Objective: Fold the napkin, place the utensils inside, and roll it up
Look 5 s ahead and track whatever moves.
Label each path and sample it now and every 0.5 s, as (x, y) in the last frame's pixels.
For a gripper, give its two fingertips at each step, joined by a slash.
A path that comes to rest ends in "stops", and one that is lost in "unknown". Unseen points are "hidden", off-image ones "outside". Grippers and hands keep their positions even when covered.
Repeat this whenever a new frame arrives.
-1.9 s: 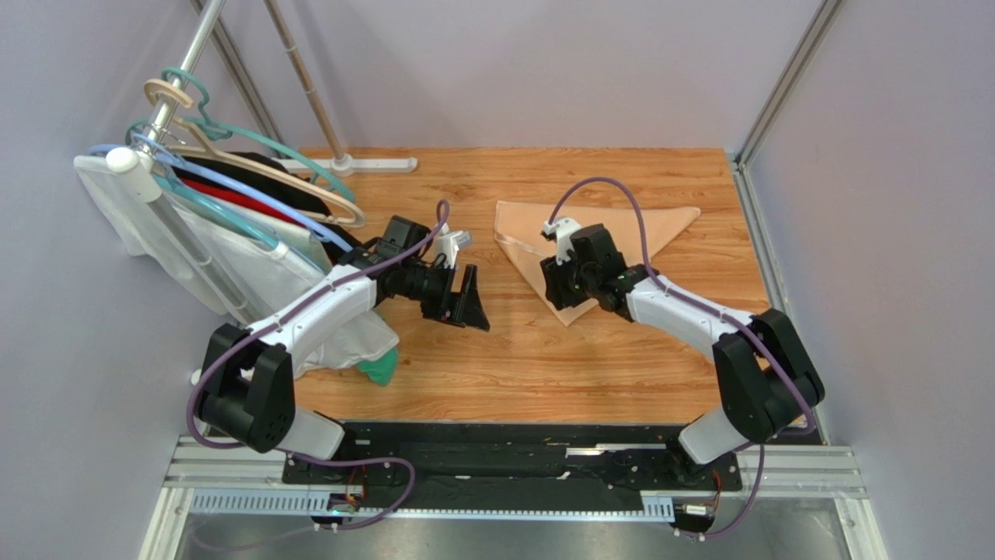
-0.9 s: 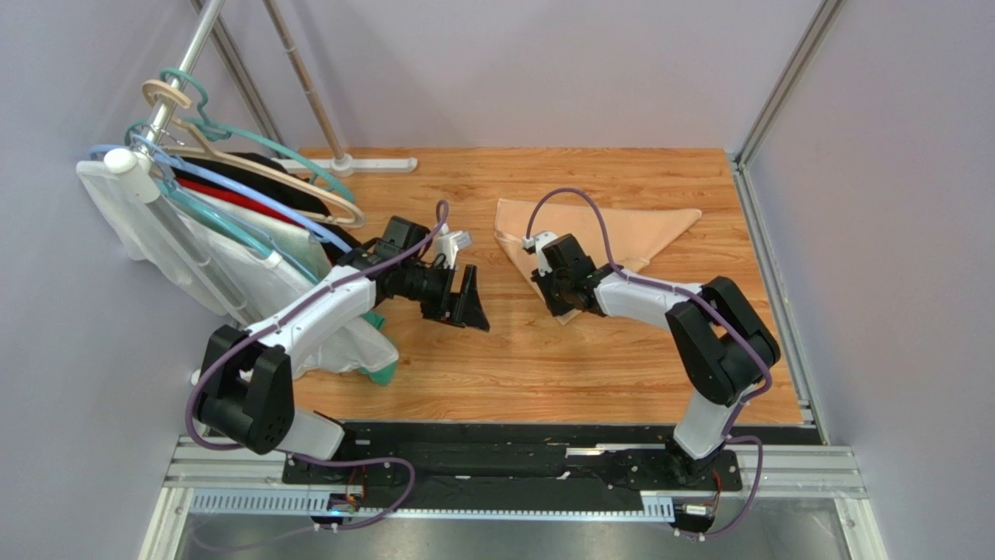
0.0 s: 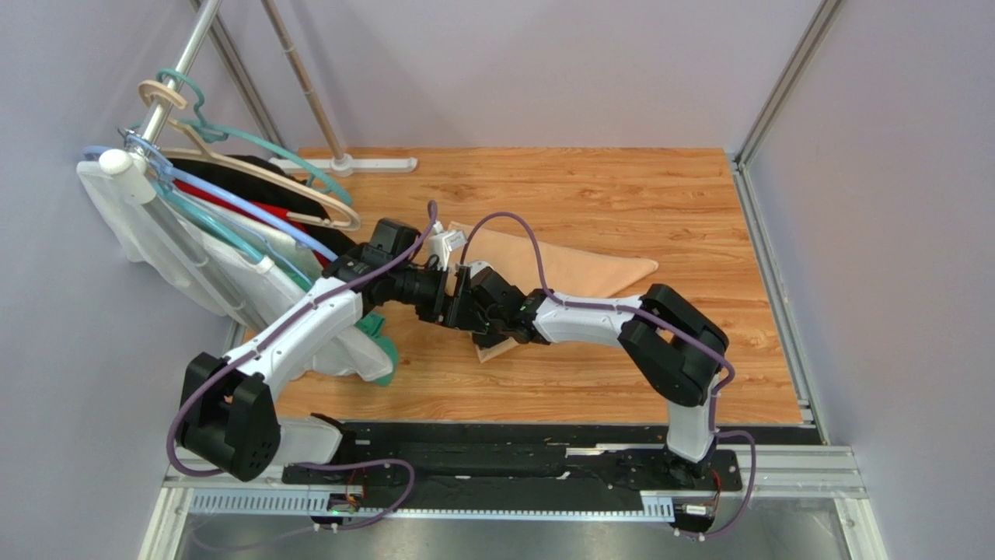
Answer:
robot's right gripper: (476, 339)/(476, 339) (480, 317)/(503, 307) (605, 248)/(628, 254) (646, 269)/(668, 280) (651, 264)/(670, 274) (655, 265)/(661, 269) (656, 264)/(659, 265) (657, 265)/(659, 267) (659, 267)/(659, 267) (626, 251)/(626, 251) (616, 255)/(616, 255)

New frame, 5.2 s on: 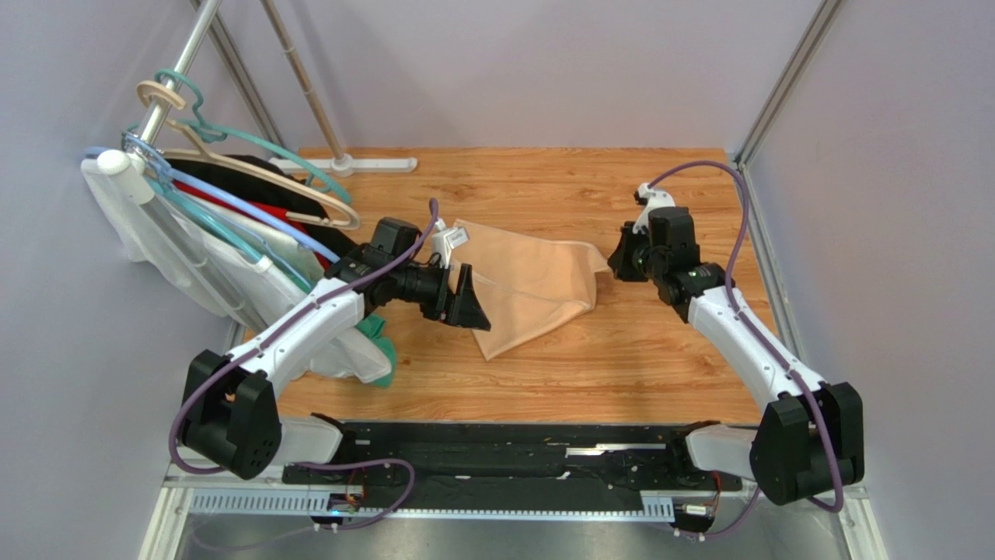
robot's left gripper: (469, 320)/(489, 325) (469, 320)/(489, 325) (469, 320)/(489, 325) (468, 320)/(489, 325) (467, 321)/(488, 326) (465, 320)/(487, 325) (457, 319)/(484, 326) (486, 330)/(517, 339) (470, 326)/(503, 333) (442, 334)/(476, 336) (460, 326)/(491, 329)
robot's right gripper: (611, 262)/(611, 262) (576, 279)/(576, 279) (534, 304)/(534, 304) (510, 322)/(510, 322) (495, 339)/(495, 339) (483, 344)/(496, 339) (542, 292)/(567, 290) (563, 323)/(588, 326) (556, 314)/(576, 318) (559, 308)/(565, 309) (576, 320)/(576, 320)

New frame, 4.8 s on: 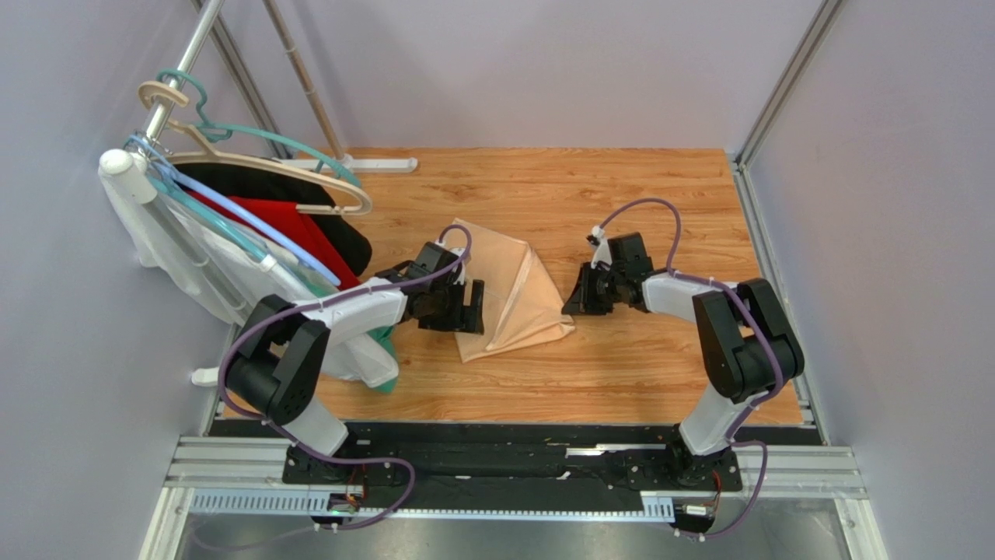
peach cloth napkin: (507, 294) (540, 303) (554, 306) stops
robot's left gripper: (450, 328)/(483, 331) (491, 327)/(521, 335) (484, 311)/(515, 321) (467, 319)/(497, 324) (454, 324)/(484, 328) (456, 325)/(485, 328) (465, 323)/(494, 329) (509, 306)/(535, 316) (488, 310)/(514, 316) (464, 311)/(490, 314) (461, 314)/(488, 317)
robot's right gripper: (564, 310)/(564, 310) (605, 337)/(605, 337) (605, 336)/(626, 342) (530, 356)/(548, 350) (517, 357)/(533, 351) (523, 358)/(530, 355) (541, 338)/(541, 338) (614, 308)/(614, 308) (582, 321)/(582, 321) (538, 339)/(538, 339) (518, 338)/(518, 338)

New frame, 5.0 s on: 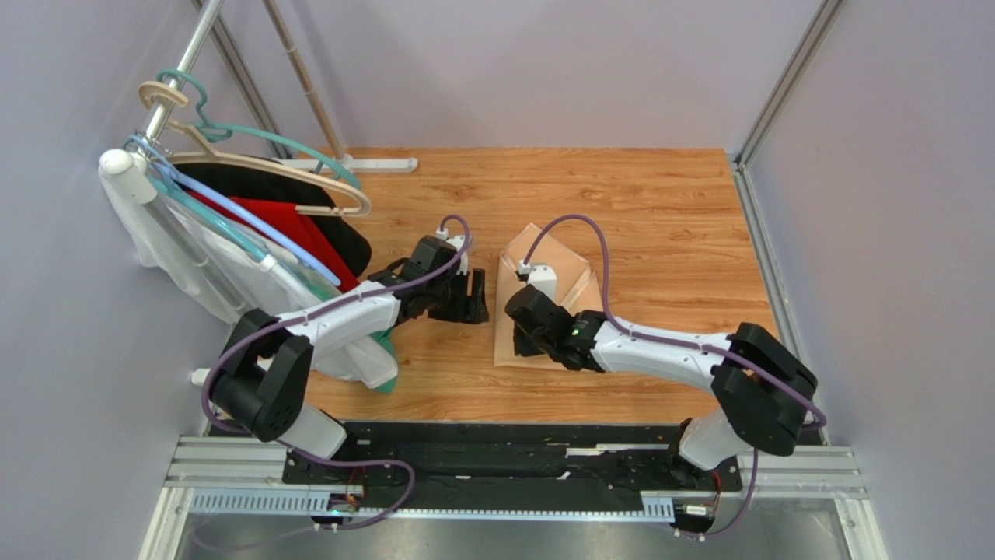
robot's left gripper: (461, 314)/(488, 317) (455, 316)/(482, 318) (449, 317)/(480, 320) (461, 328)/(492, 332) (460, 338)/(489, 339) (453, 322)/(482, 322) (449, 317)/(476, 315) (445, 315)/(473, 314) (444, 322)/(471, 319) (463, 338)/(491, 336) (468, 343)/(498, 339)
robot's right gripper: (517, 339)/(517, 339) (499, 347)/(501, 347) (496, 325)/(525, 322) (549, 365)/(577, 352) (529, 381)/(548, 356) (527, 376)/(541, 350) (523, 371)/(534, 347) (520, 366)/(525, 353) (524, 364)/(524, 363) (527, 355)/(527, 355) (524, 356)/(524, 356)

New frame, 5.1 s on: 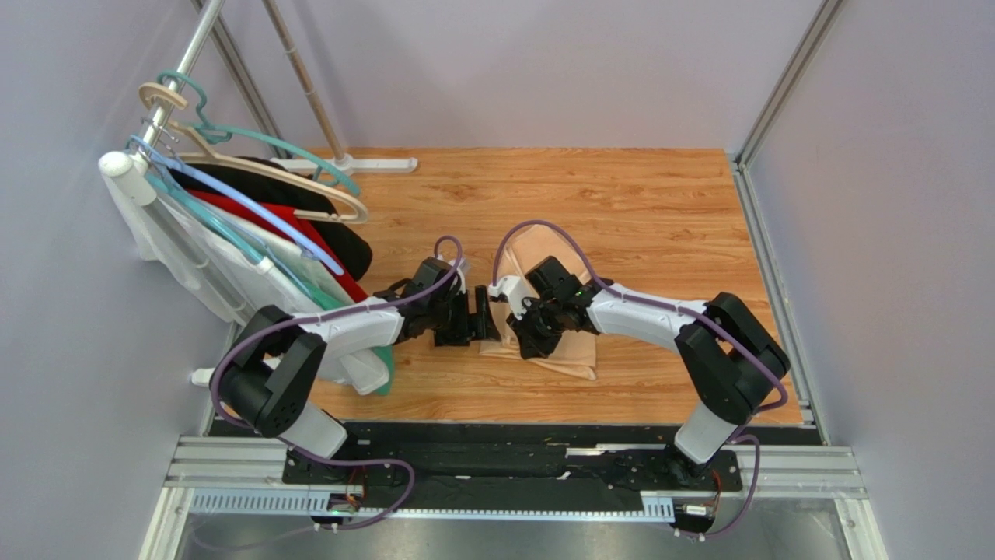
robot's left gripper: (470, 342)/(500, 338) (474, 346)/(502, 339) (482, 346)/(508, 340) (494, 348)/(494, 348) (498, 352)/(498, 352) (492, 354)/(492, 354) (493, 357)/(493, 357) (491, 353)/(491, 353) (468, 339)/(486, 335) (459, 337)/(478, 335) (461, 349)/(483, 350)
robot's right gripper: (523, 356)/(523, 356) (524, 358)/(524, 358) (523, 358)/(523, 358) (521, 356)/(521, 356) (514, 360)/(529, 340) (508, 376)/(525, 348) (509, 373)/(522, 350) (509, 357)/(509, 357) (500, 356)/(500, 356) stops

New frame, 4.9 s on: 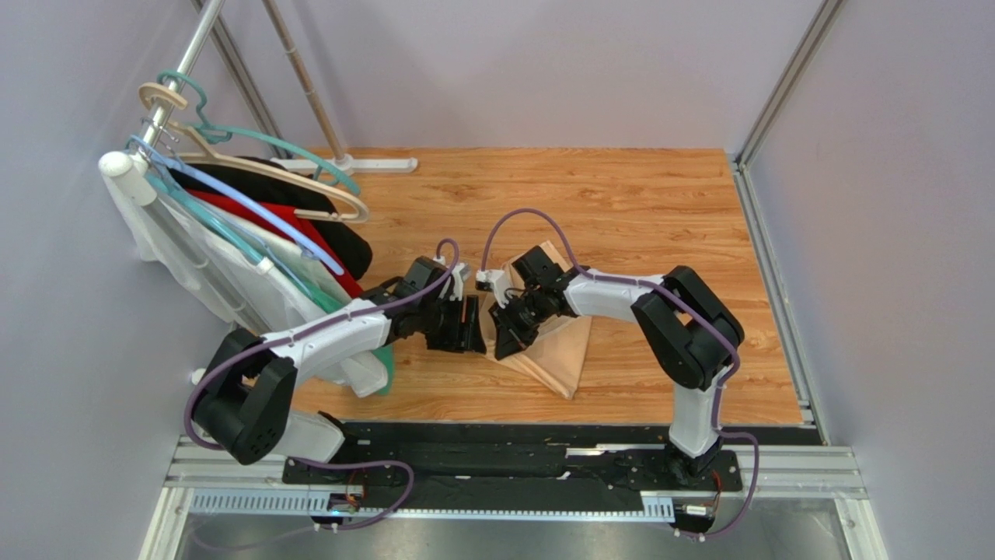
peach cloth napkin: (538, 320) (539, 319) (539, 318) (539, 308) (538, 300) (538, 299) (533, 307) (523, 323) (516, 335) (509, 343) (502, 345)
robot's left gripper: (462, 349)/(484, 349) (460, 352)/(485, 353) (468, 340)/(488, 341) (477, 337)/(487, 337) (484, 335)/(493, 336) (485, 334)/(495, 335) (483, 336)/(492, 337) (469, 356)/(479, 356) (454, 370)/(464, 371) (454, 372)/(463, 373) (450, 382)/(459, 382)
robot's right gripper: (499, 356)/(499, 356) (499, 356)/(499, 356) (498, 356)/(500, 355) (503, 355)/(519, 337) (532, 348)/(556, 322) (536, 357)/(558, 328) (514, 362)/(532, 335) (499, 377)/(517, 353) (480, 408)/(501, 379) (483, 410)/(505, 379) (477, 421)/(497, 389)

